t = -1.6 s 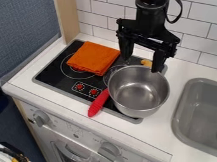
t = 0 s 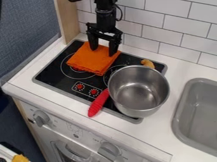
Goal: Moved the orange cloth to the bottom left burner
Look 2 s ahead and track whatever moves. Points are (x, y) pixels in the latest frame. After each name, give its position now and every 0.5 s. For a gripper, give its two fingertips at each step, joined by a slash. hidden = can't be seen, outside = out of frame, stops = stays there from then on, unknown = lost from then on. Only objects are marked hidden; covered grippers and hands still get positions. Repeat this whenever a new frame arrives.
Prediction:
orange cloth: (94, 58) (94, 58) (82, 68) (62, 82) (54, 86)
black robot gripper: (94, 50)/(112, 56) (91, 53)/(108, 59) (80, 62)/(96, 69) (61, 73)/(76, 82) (52, 75)/(67, 83)

